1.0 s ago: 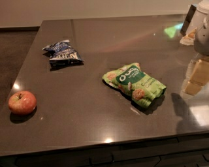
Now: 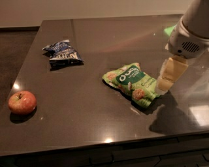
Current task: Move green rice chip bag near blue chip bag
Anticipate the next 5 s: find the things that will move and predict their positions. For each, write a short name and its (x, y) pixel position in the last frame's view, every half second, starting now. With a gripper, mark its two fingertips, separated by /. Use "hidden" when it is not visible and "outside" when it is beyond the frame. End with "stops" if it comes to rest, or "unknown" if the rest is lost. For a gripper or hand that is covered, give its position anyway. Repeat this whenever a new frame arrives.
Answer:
green rice chip bag: (135, 85) (135, 85) (135, 85) (135, 85) (135, 85) (132, 83) (128, 78) (121, 68) (114, 58) (106, 52) (99, 50)
robot gripper: (159, 93)/(166, 48) (142, 96)/(155, 57) (132, 101)/(147, 64) (130, 102)/(144, 67) (131, 100)/(142, 71) (133, 94)/(138, 80) (132, 86)/(135, 80) (126, 74)/(129, 69) (119, 63)/(121, 59) (112, 57)/(114, 53) (105, 54)/(108, 50)

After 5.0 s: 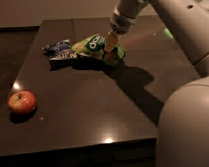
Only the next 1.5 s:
green rice chip bag: (99, 50) (94, 49) (93, 51) (94, 54)
robot gripper: (105, 54)/(108, 50) (100, 53)/(102, 48) (97, 53)/(103, 43) (96, 55)/(104, 38)

